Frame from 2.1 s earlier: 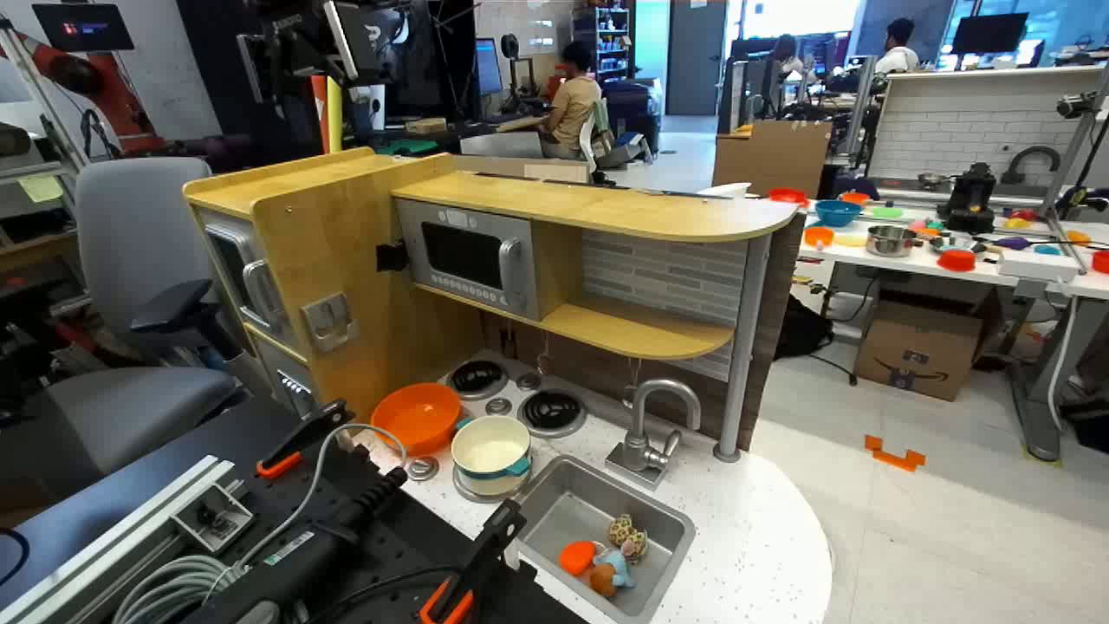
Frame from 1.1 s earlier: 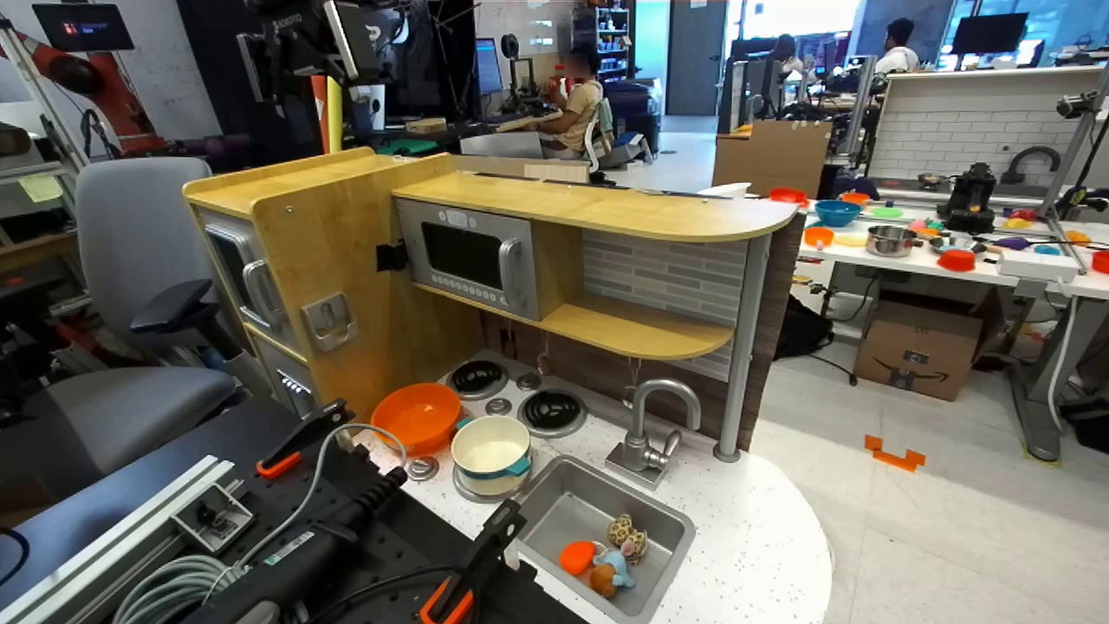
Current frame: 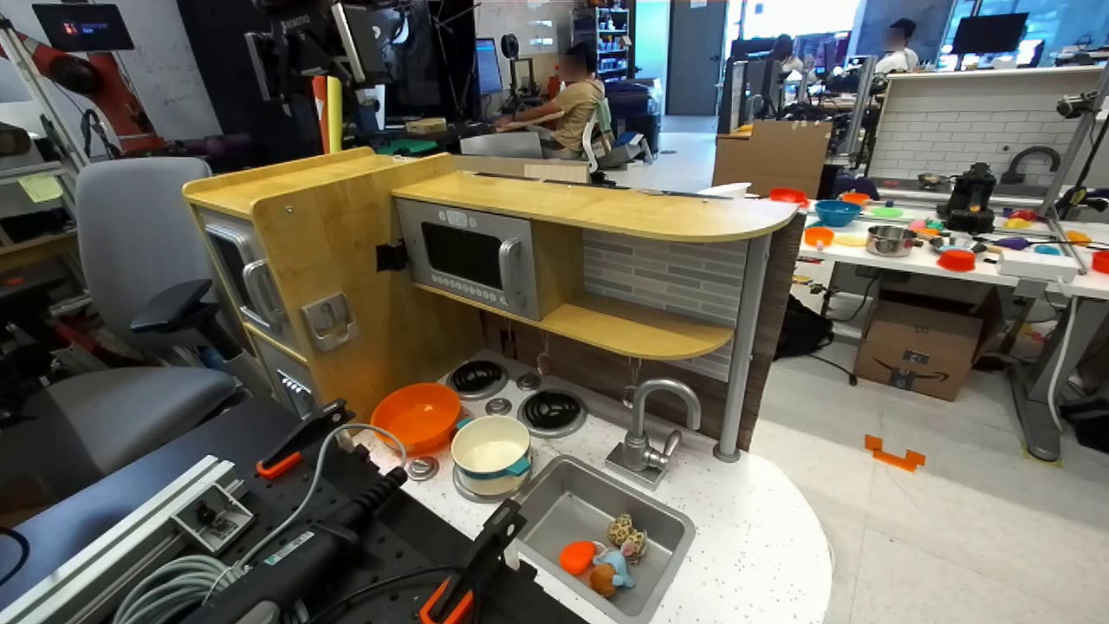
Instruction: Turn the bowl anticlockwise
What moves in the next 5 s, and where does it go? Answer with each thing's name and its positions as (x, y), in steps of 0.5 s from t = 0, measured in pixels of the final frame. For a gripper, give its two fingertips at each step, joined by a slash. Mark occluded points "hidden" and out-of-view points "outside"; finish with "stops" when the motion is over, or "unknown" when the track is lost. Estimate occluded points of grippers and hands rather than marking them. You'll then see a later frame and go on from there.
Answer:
gripper: (370, 131)/(316, 139) (390, 228)/(330, 226) (410, 363)/(349, 351) (432, 423)/(373, 409) (455, 454)/(401, 437) (480, 454)/(426, 447) (496, 447)/(441, 454) (487, 465)/(434, 478) (475, 474)/(456, 481) (475, 471)/(471, 473) (480, 500)/(478, 502)

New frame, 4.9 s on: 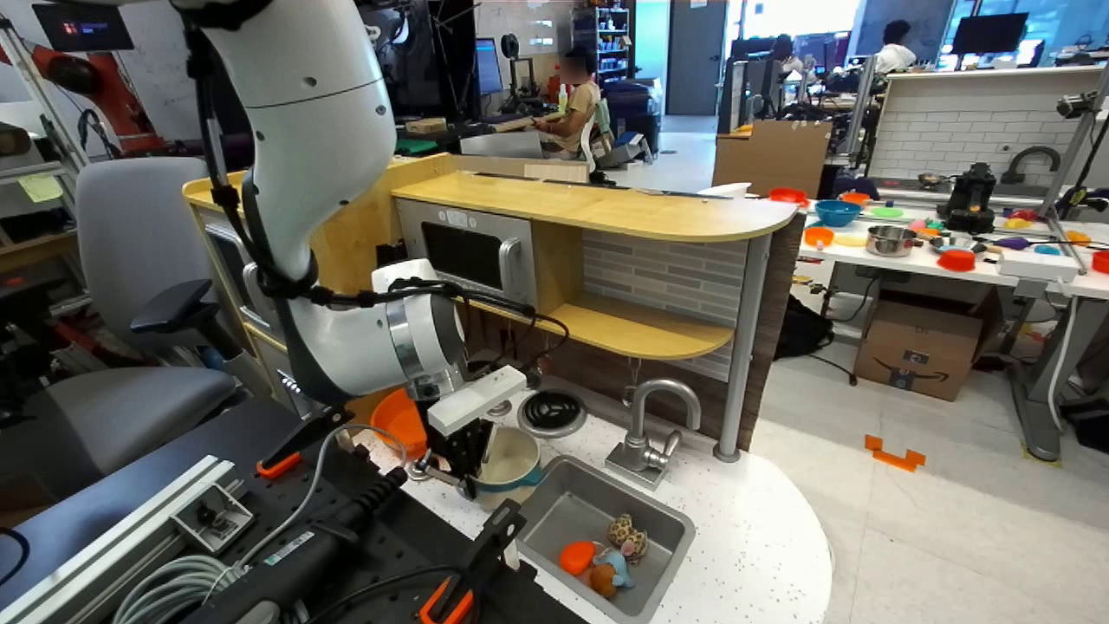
cream and teal bowl with handles: (502, 461) (506, 463) (498, 464) (474, 461) (460, 458) (474, 455) (487, 452) (494, 451) stops
gripper: (476, 490)/(473, 493) (500, 507)/(499, 510) (494, 487)/(494, 490) (476, 481)/(477, 483) (482, 476)/(484, 478) (502, 470)/(504, 472) (511, 468)/(513, 470) (523, 461)/(532, 470) (509, 449)/(531, 475) (483, 447)/(490, 488) (467, 429)/(443, 477)

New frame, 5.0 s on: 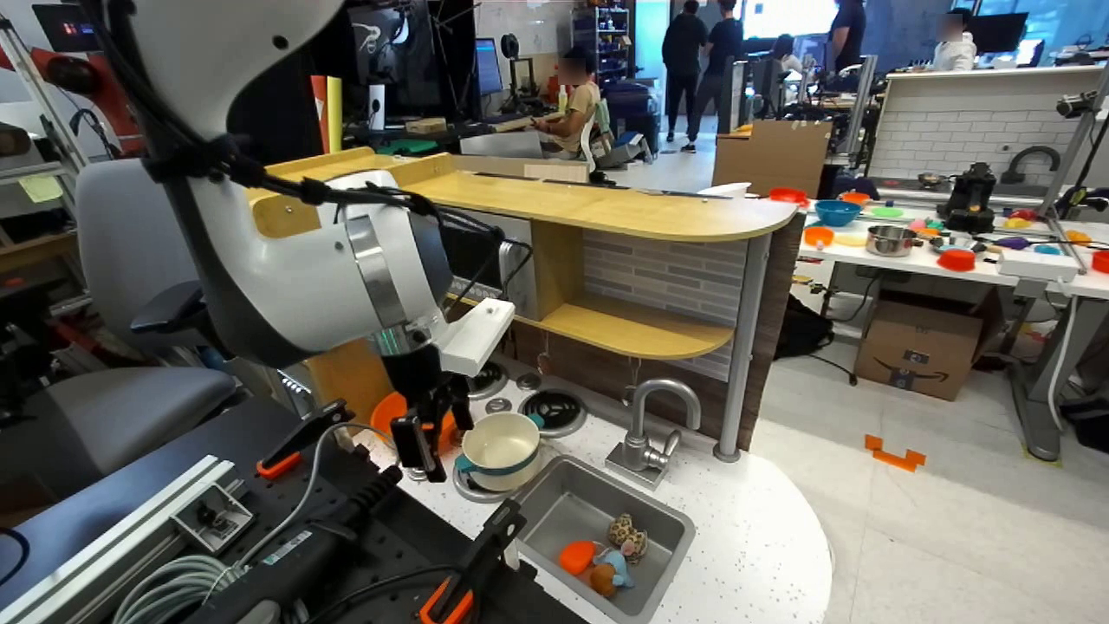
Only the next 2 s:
gripper: (467, 429)/(443, 477) (443, 400)/(380, 439) (430, 360)/(347, 374) (441, 315)/(357, 308) (436, 323)/(352, 315)

